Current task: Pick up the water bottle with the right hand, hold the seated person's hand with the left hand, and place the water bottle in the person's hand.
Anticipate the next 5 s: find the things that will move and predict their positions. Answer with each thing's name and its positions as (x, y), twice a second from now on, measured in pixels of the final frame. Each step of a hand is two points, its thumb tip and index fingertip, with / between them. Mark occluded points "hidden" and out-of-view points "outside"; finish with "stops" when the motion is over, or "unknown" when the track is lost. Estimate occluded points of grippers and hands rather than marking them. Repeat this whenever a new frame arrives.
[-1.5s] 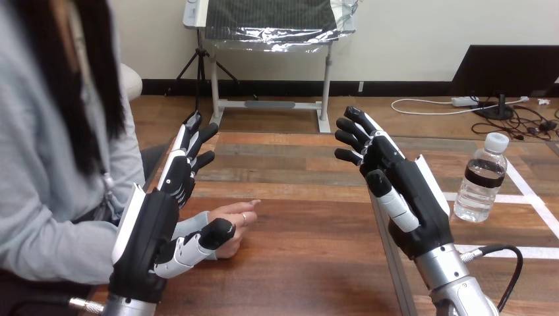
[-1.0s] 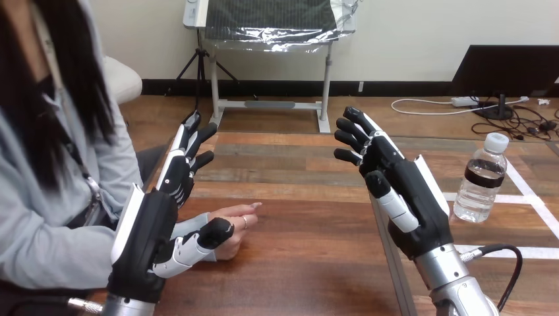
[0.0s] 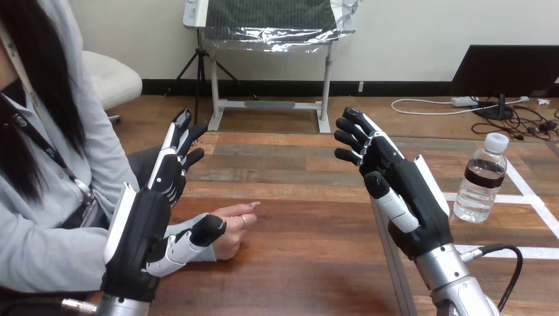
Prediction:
left robot hand: (222, 224)/(188, 111) (223, 225)/(188, 112) (223, 225)/(188, 112) (224, 225)/(189, 113) (224, 226)/(189, 113) (224, 227)/(188, 113) (223, 227)/(186, 111) (221, 227)/(182, 109) (218, 230)/(179, 113) (216, 234)/(176, 120) (215, 237)/(176, 123)
right robot hand: (370, 175)/(346, 110) (381, 162)/(359, 98) (393, 149)/(372, 85) (415, 125)/(400, 59) (456, 83)/(451, 13) (481, 26)/(485, 0) (493, 8)/(515, 0) (485, 25)/(518, 1) (474, 50)/(513, 23) (461, 80)/(502, 59) (457, 94)/(503, 75)

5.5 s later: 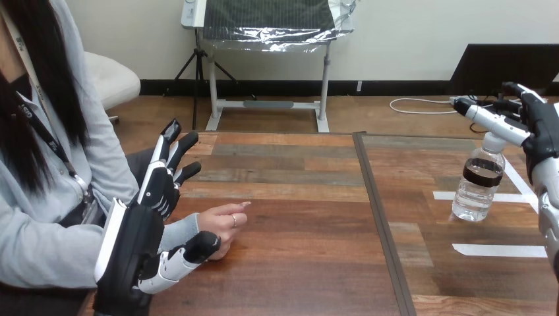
clear water bottle with black label: (481, 180) (481, 180) (479, 180) (475, 181) (470, 182) (467, 182) (465, 183) (461, 184) (453, 186) (445, 188) (440, 187)
left robot hand: (217, 238)/(176, 121) (218, 241)/(177, 120) (214, 242)/(172, 119) (213, 250)/(170, 121) (211, 251)/(172, 122) (210, 252)/(173, 124) (210, 253)/(174, 125) (210, 254)/(175, 127) (210, 255)/(178, 129) (206, 255)/(177, 131) (205, 256)/(177, 135)
right robot hand: (455, 103)/(504, 86) (454, 118)/(501, 103) (452, 129)/(499, 111) (448, 141)/(493, 124) (439, 165)/(481, 148) (437, 171)/(474, 154) (434, 177)/(468, 161) (431, 184)/(459, 167) (430, 189)/(443, 169) (429, 185)/(435, 171) (424, 183)/(429, 170)

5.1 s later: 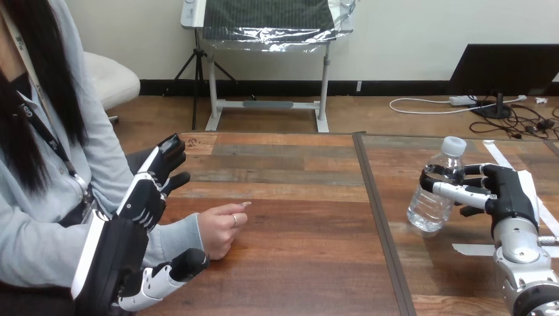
clear water bottle with black label: (438, 187) (434, 177) (429, 173) (425, 167) (417, 161) (407, 158) (402, 153) (403, 142) (404, 130) (404, 122) (404, 117)
left robot hand: (204, 257)/(177, 135) (204, 257)/(178, 136) (207, 259)/(179, 136) (219, 261)/(188, 145) (229, 263)/(193, 153) (217, 268)/(191, 162) (189, 272)/(183, 174) (167, 269)/(173, 180) (154, 270)/(166, 192) (149, 281)/(162, 214) (148, 290)/(157, 228)
right robot hand: (423, 182)/(428, 170) (419, 173)/(425, 161) (415, 170)/(419, 156) (412, 165)/(415, 150) (405, 159)/(407, 145) (395, 157)/(396, 143) (391, 153)/(392, 139) (391, 142)/(391, 128) (393, 131)/(391, 117) (394, 125)/(391, 110) (395, 122)/(391, 105)
person's hand: (249, 203)/(245, 218) (250, 204)/(246, 219) (251, 207)/(247, 222) (252, 210)/(248, 224) (252, 212)/(248, 225) (252, 213)/(249, 226) (253, 214)/(249, 227) (253, 216)/(249, 227) stops

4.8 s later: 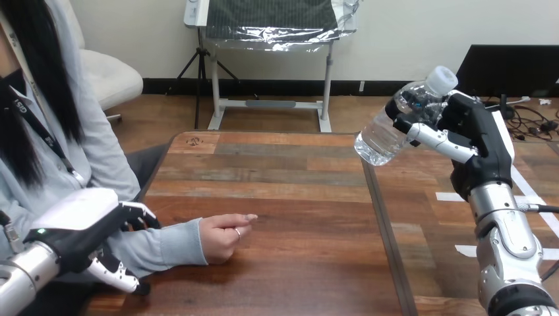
clear water bottle with black label: (404, 118) (405, 115) (406, 113) (402, 116) (393, 120) (380, 129) (357, 139) (339, 150) (331, 161) (325, 169) (315, 177)
left robot hand: (148, 290)/(159, 227) (149, 291)/(155, 229) (149, 291)/(152, 231) (150, 291)/(156, 228) (150, 286)/(154, 224) (151, 285)/(154, 224) (153, 283)/(156, 226) (150, 286)/(159, 228) (151, 288)/(165, 223) (157, 282)/(176, 213) (168, 271)/(187, 202)
right robot hand: (395, 123)/(390, 106) (396, 121)/(391, 103) (397, 121)/(391, 101) (394, 126)/(388, 105) (386, 131)/(379, 110) (374, 139)/(365, 119) (352, 150)/(343, 128) (336, 161)/(325, 141) (328, 170)/(318, 150) (322, 178)/(312, 158) (313, 185)/(303, 167)
person's hand: (256, 217)/(251, 229) (254, 219)/(249, 230) (253, 220)/(247, 230) (254, 219)/(249, 230) (253, 217)/(247, 230) (252, 217)/(246, 230) (252, 219)/(246, 232) (250, 215)/(252, 237) (249, 205)/(273, 246) (256, 195)/(295, 248) (269, 186)/(310, 238)

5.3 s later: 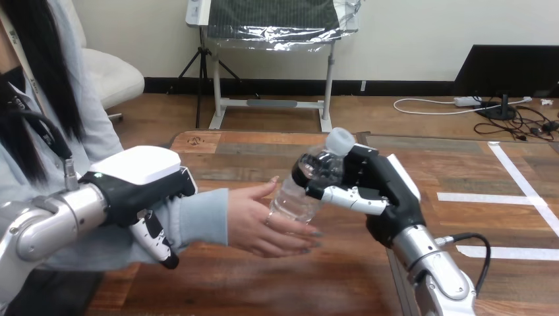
left robot hand: (175, 264)/(194, 195) (180, 260)/(199, 190) (185, 255)/(204, 185) (187, 256)/(206, 185) (188, 256)/(207, 185) (189, 255)/(207, 184) (191, 252)/(210, 181) (201, 242)/(218, 176) (210, 237)/(226, 162) (215, 239)/(230, 141) (217, 245)/(228, 147)
right robot hand: (307, 189)/(298, 173) (304, 192)/(294, 175) (300, 195)/(291, 177) (297, 196)/(288, 179) (295, 198)/(286, 181) (295, 196)/(286, 180) (295, 195)/(288, 175) (289, 196)/(293, 158) (288, 190)/(301, 143) (295, 175)/(313, 133) (312, 167)/(318, 132)
person's hand: (277, 180)/(320, 232) (279, 185)/(318, 229) (281, 189)/(317, 225) (280, 191)/(314, 225) (279, 193)/(312, 225) stops

